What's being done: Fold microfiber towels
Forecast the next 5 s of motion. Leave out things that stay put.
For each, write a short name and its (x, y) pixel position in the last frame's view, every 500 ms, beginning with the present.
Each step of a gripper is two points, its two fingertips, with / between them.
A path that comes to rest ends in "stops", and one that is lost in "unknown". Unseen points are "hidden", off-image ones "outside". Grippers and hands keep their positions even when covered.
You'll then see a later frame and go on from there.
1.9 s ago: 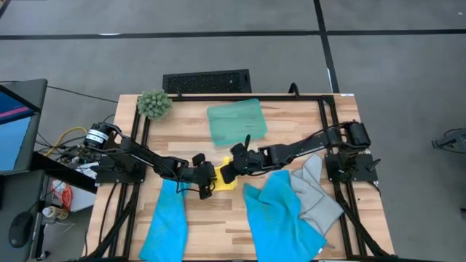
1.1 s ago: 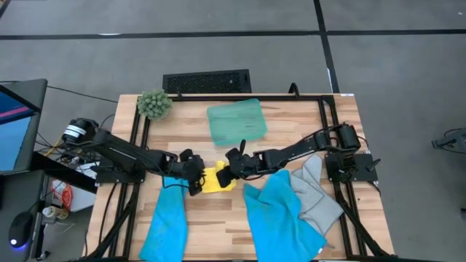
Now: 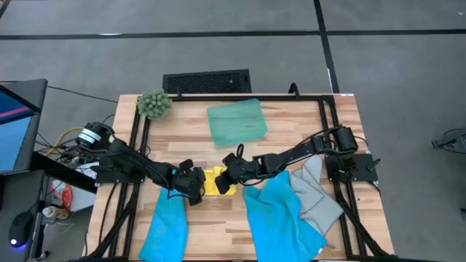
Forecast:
robot's left gripper: (203, 183)/(203, 183) (205, 183)/(205, 183) (197, 184)/(197, 184) (207, 180)/(207, 180) (208, 188)/(208, 188) (205, 191)/(205, 191) (212, 178)/(212, 178) (212, 180)/(212, 180) (213, 185)/(213, 185) (205, 190)/(205, 190) (203, 191)/(203, 191)
robot's right gripper: (215, 179)/(216, 178) (211, 179)/(216, 175) (213, 183)/(218, 177) (224, 185)/(229, 179) (227, 192)/(232, 186) (227, 190)/(230, 185) (224, 180)/(228, 175) (225, 186)/(228, 181) (223, 178)/(226, 170) (212, 181)/(215, 169) (217, 187)/(220, 176)

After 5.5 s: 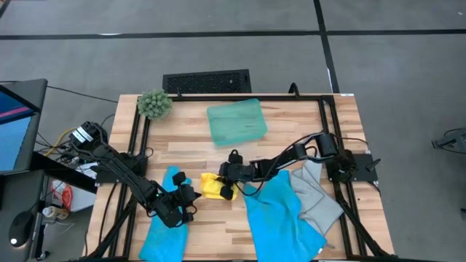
yellow microfiber towel: (219, 186) (220, 167) (225, 127) (242, 111) (244, 118) (246, 119) (246, 120) stops
robot's left gripper: (201, 195)/(201, 195) (199, 197)/(199, 197) (197, 196)/(197, 196) (197, 195)/(197, 195) (197, 195)/(197, 195) (197, 195)/(197, 195) (197, 196)/(197, 196) (198, 196)/(198, 196) (198, 196)/(198, 196) (200, 194)/(200, 194) (219, 130)/(219, 130)
robot's right gripper: (218, 182)/(218, 181) (216, 160)/(216, 159) (227, 113)/(227, 112) (243, 106)/(244, 106) (247, 114)/(249, 113) (246, 117)/(254, 113) (249, 118)/(255, 113) (256, 124)/(256, 123) (250, 127)/(251, 126) (246, 120)/(248, 119) (278, 110)/(279, 108)

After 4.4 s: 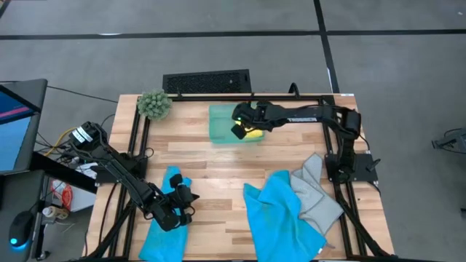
green plastic container: (237, 123) (237, 123) (237, 123) (237, 123) (237, 123) (237, 124) (235, 124) (227, 126) stops
robot's left gripper: (199, 197)/(199, 197) (215, 155)/(215, 155) (232, 116)/(232, 116) (243, 118)/(243, 118) (251, 117)/(251, 117) (252, 123)/(252, 123) (254, 137)/(254, 137) (248, 130)/(248, 130) (211, 160)/(211, 160) (184, 221)/(186, 228) (177, 252)/(178, 261)
robot's right gripper: (245, 118)/(246, 117) (265, 113)/(266, 111) (292, 106)/(294, 104) (295, 112)/(296, 110) (295, 115)/(297, 114) (294, 125)/(296, 123) (293, 129)/(295, 127) (293, 129)/(295, 127) (280, 157)/(282, 155) (239, 194)/(240, 187) (220, 214)/(219, 204)

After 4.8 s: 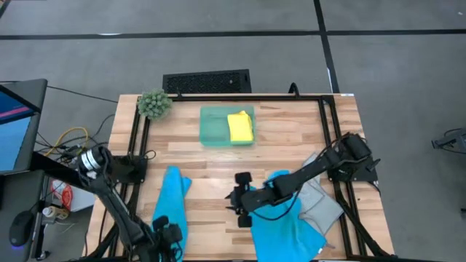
narrow blue microfiber towel: (167, 220) (168, 219) (169, 218) (170, 218) (170, 218) (177, 215) (191, 210) (208, 208) (215, 208) stops
robot's left gripper: (177, 244)/(179, 253) (178, 261)/outside (179, 241)/(182, 249) (178, 241)/(182, 249) (178, 241)/(182, 249) (175, 241)/(178, 246) (181, 249)/(182, 250) (188, 241)/(189, 242) (188, 232)/(188, 233) (187, 227)/(188, 228) (189, 219)/(190, 220)
robot's right gripper: (226, 209)/(225, 200) (216, 211)/(215, 201) (203, 191)/(203, 182) (188, 181)/(188, 173) (191, 185)/(191, 179) (204, 183)/(204, 183) (237, 183)/(237, 182) (254, 196)/(253, 194) (267, 201)/(267, 192) (256, 201)/(256, 191) (260, 207)/(260, 206)

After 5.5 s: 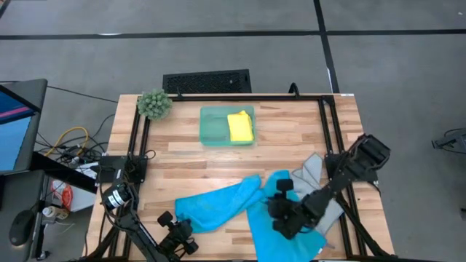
narrow blue microfiber towel: (217, 206) (217, 206) (217, 206) (219, 207) (224, 214) (226, 218) (226, 218) (225, 218) (226, 219) (235, 217) (245, 215)
robot's left gripper: (188, 219)/(189, 220) (188, 219)/(189, 220) (189, 220)/(190, 221) (190, 220)/(190, 221) (189, 221)/(190, 221) (187, 225)/(188, 226) (187, 225)/(187, 226) (188, 226)/(189, 226) (189, 226)/(190, 227) (206, 229)/(206, 230) (217, 214)/(218, 215)
robot's right gripper: (266, 200)/(266, 196) (264, 198)/(265, 185) (262, 201)/(263, 188) (259, 202)/(259, 195) (273, 223)/(272, 222) (277, 224)/(276, 217) (269, 220)/(268, 210) (269, 225)/(269, 215) (265, 228)/(265, 227) (268, 202)/(268, 201) (275, 205)/(275, 203)

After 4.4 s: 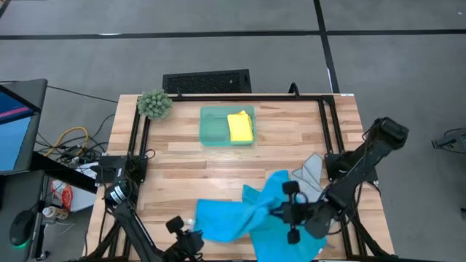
narrow blue microfiber towel: (233, 218) (243, 215) (253, 213) (256, 212) (253, 212) (251, 212) (224, 203) (216, 180) (217, 184) (217, 190) (216, 192)
wide blue microfiber towel: (280, 222) (280, 222) (280, 222) (279, 222) (278, 222) (276, 222) (269, 223) stops
robot's left gripper: (202, 230)/(203, 231) (216, 217)/(217, 218) (220, 207)/(222, 211) (226, 232)/(227, 236) (232, 228)/(232, 232) (211, 231)/(211, 231) (176, 213)/(176, 213) (172, 190)/(172, 190) (167, 200)/(167, 200) (171, 208)/(171, 208) (174, 207)/(174, 207)
robot's right gripper: (267, 211)/(266, 210) (272, 199)/(272, 198) (293, 222)/(293, 221) (292, 225)/(292, 224) (292, 226)/(292, 224) (287, 222)/(287, 220) (256, 194)/(256, 192) (246, 159)/(246, 157) (261, 190)/(261, 188) (272, 212)/(272, 202) (254, 170)/(258, 162)

